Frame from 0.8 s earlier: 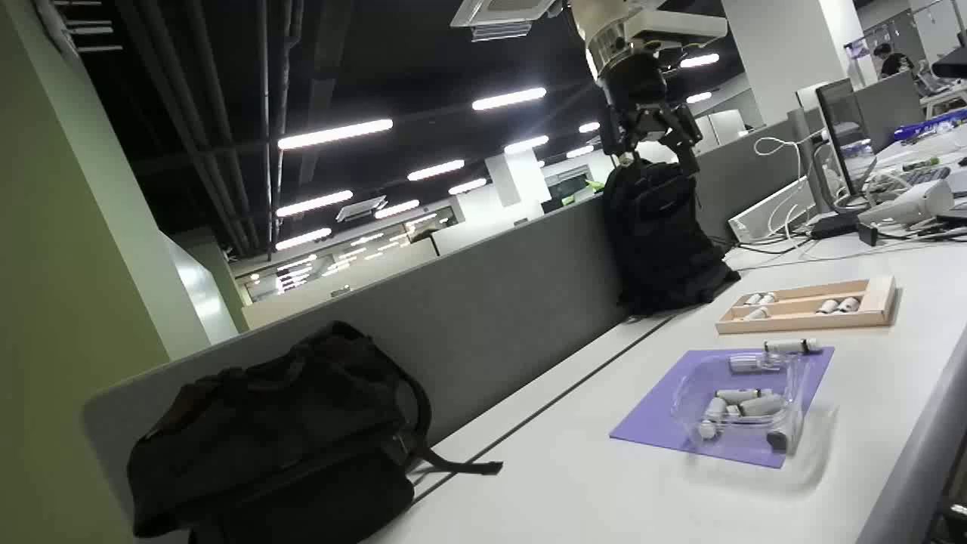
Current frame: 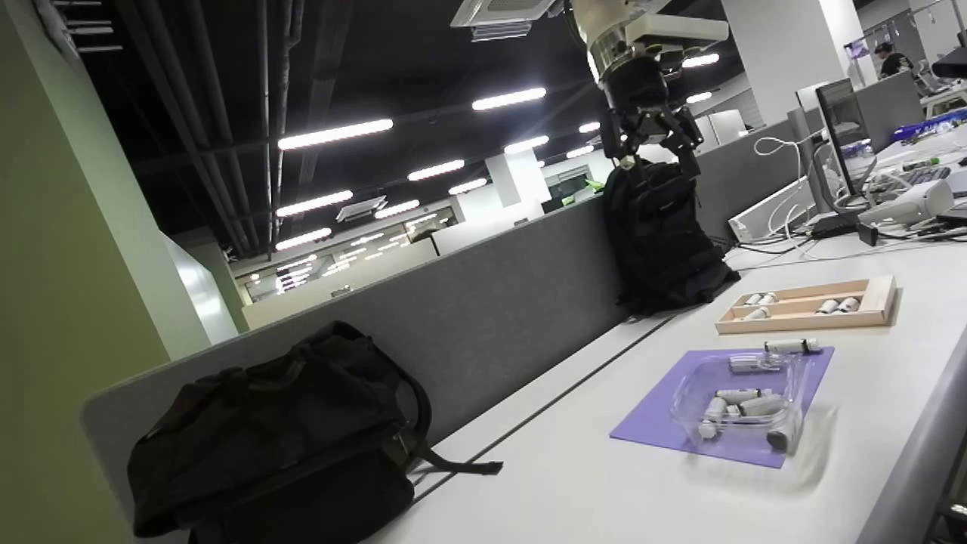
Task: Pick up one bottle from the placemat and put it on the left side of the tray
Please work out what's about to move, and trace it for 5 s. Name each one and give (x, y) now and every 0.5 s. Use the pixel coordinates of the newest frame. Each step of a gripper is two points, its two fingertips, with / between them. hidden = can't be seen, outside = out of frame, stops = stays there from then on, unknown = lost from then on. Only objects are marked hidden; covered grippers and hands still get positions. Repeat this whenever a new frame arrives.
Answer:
gripper: (690, 179)/(642, 184) (739, 231)/(695, 246) (780, 257)/(736, 275) (774, 266)/(732, 283) (764, 312)/(735, 332) (771, 338)/(747, 359) (761, 351)/(746, 362) (761, 348)/(758, 350) (775, 347)/(750, 357) (780, 347)/(735, 363) (778, 366)/(744, 379)

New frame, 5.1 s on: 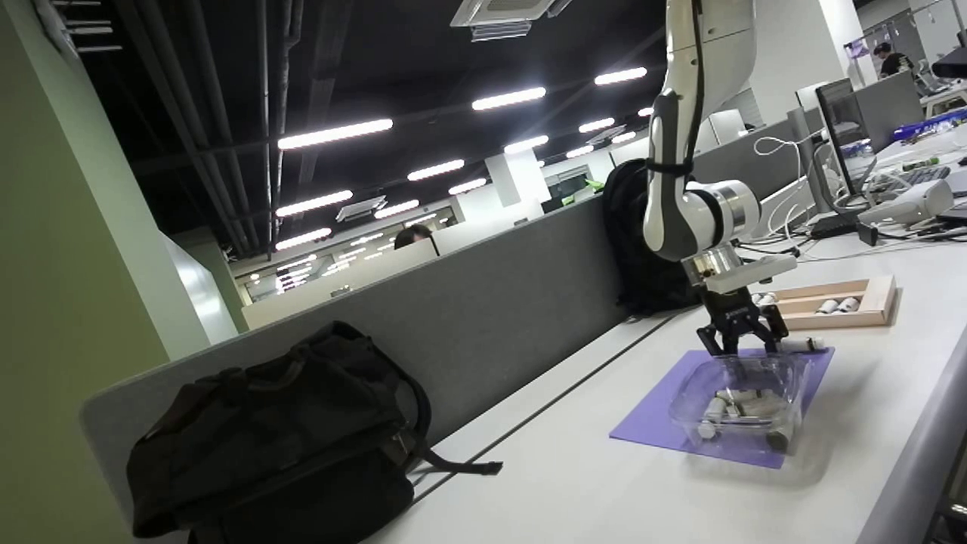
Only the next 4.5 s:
small white bottle with dark cap: (746, 366) (746, 360) (761, 302) (773, 277) (772, 283) (775, 295) (781, 304) (783, 308) stops
gripper: (777, 366)/(745, 378) (756, 358)/(742, 363) (770, 299)/(755, 302) (783, 280)/(768, 281) (783, 284)/(768, 285) (786, 298)/(771, 297) (793, 306)/(778, 305) (794, 309)/(779, 308) (793, 310)/(778, 309) (795, 318)/(780, 317)

